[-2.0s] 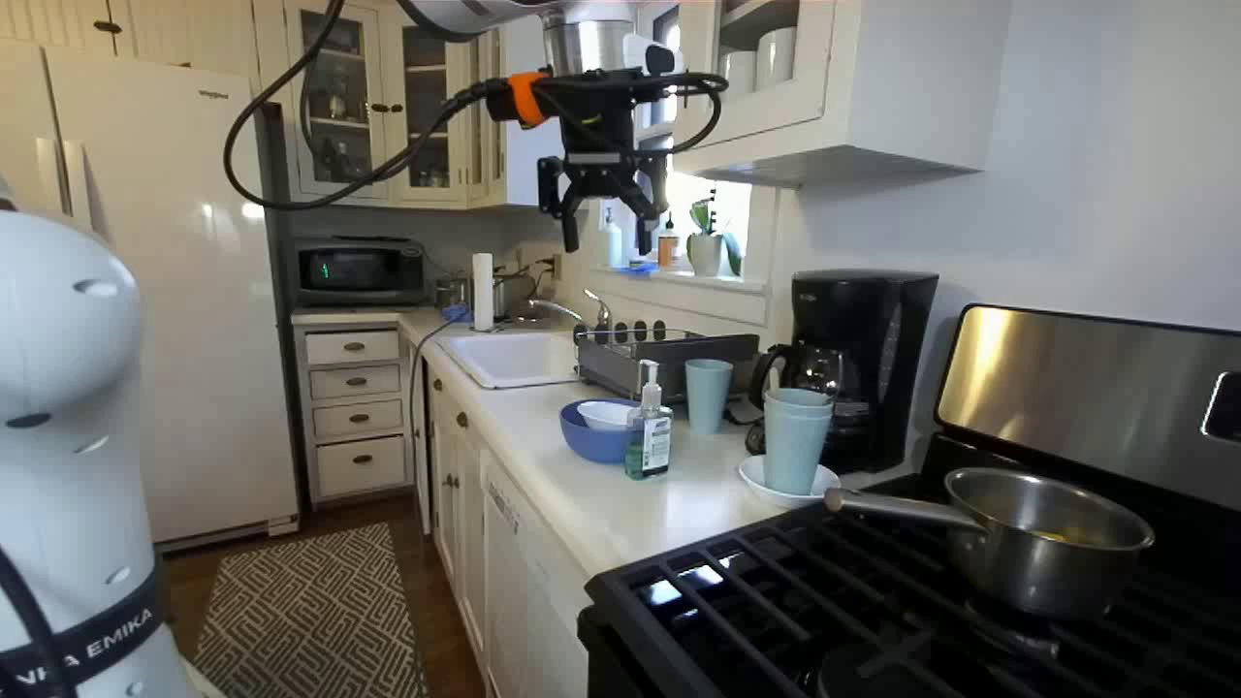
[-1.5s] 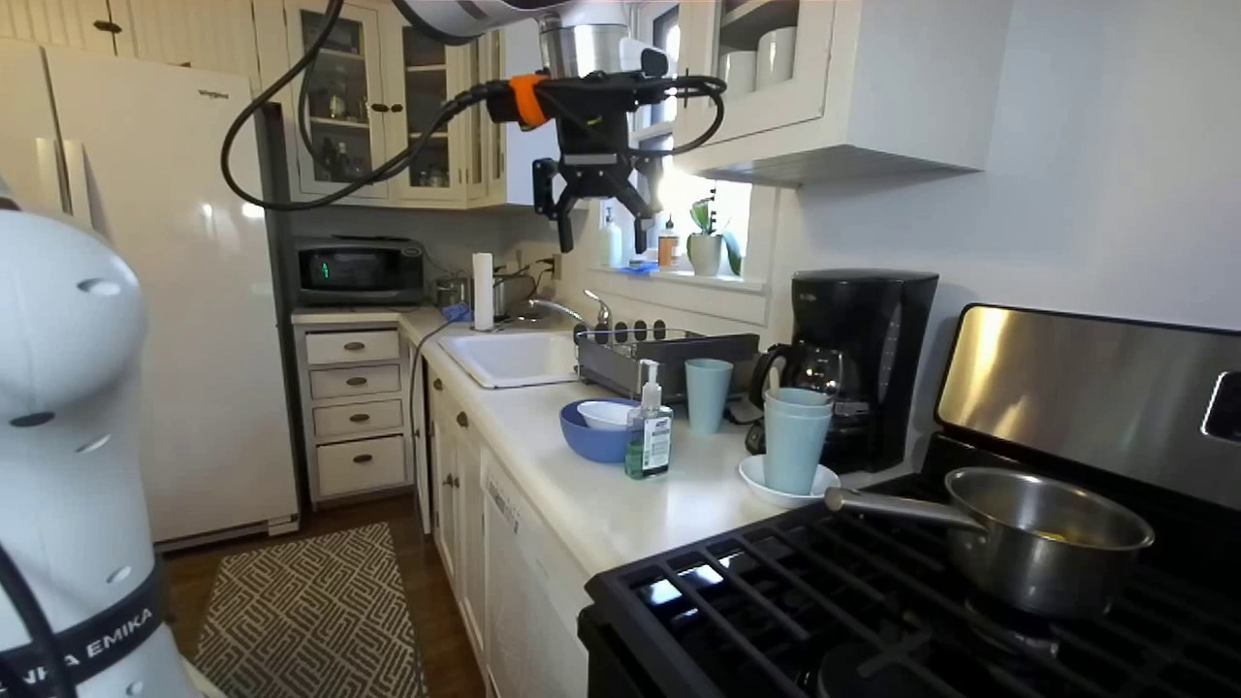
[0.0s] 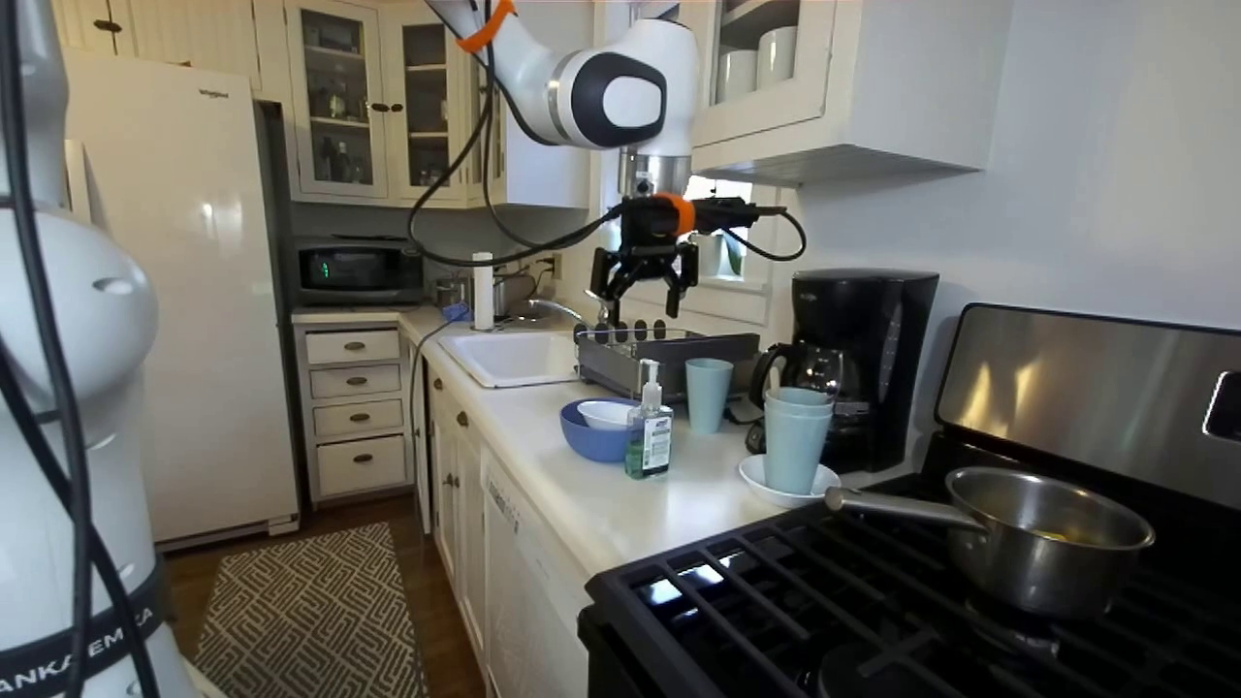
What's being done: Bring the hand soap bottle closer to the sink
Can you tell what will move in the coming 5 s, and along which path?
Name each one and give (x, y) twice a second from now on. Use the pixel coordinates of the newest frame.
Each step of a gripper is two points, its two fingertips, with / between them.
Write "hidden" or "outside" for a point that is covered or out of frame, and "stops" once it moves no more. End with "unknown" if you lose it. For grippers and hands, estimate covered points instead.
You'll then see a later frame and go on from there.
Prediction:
clear hand soap pump bottle: (650, 432) (650, 432) (650, 432) (651, 431) (658, 429) (654, 383) (598, 322) (560, 310) (526, 305) (510, 304) (513, 307)
gripper: (671, 318)/(617, 326) (667, 346)/(615, 355) (684, 372)/(635, 384) (686, 389)/(645, 398) (673, 401)/(656, 404) (668, 359)/(650, 361) (620, 292)/(602, 293) (540, 281)/(523, 281) (516, 276)/(500, 277) (518, 280)/(503, 281) (521, 285)/(505, 286)

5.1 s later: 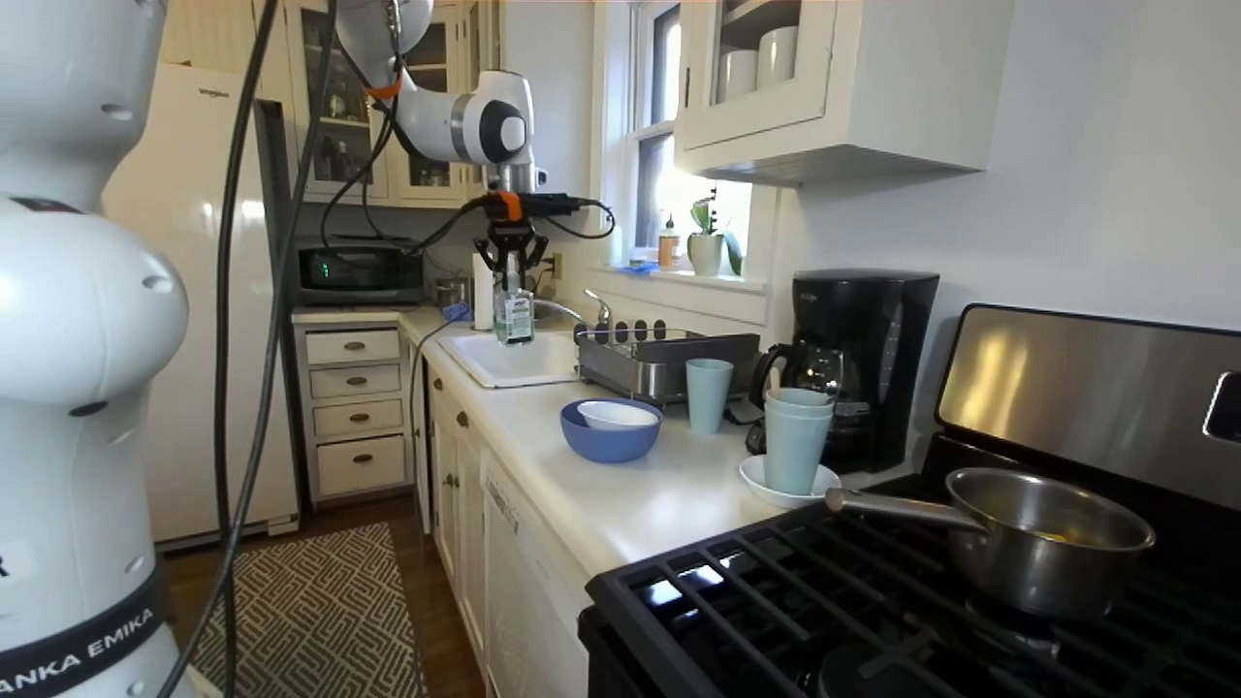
clear hand soap pump bottle: (514, 308) (519, 319) (527, 335) (542, 350) (549, 360) stops
gripper: (523, 287)/(508, 289) (524, 299)/(510, 301) (535, 317)/(521, 318) (548, 331)/(535, 332) (557, 340)/(544, 341) (567, 332)/(538, 334) (562, 305)/(520, 299) (583, 288)/(539, 282) (590, 283)/(546, 278) (601, 282)/(554, 280) (615, 284)/(562, 283)

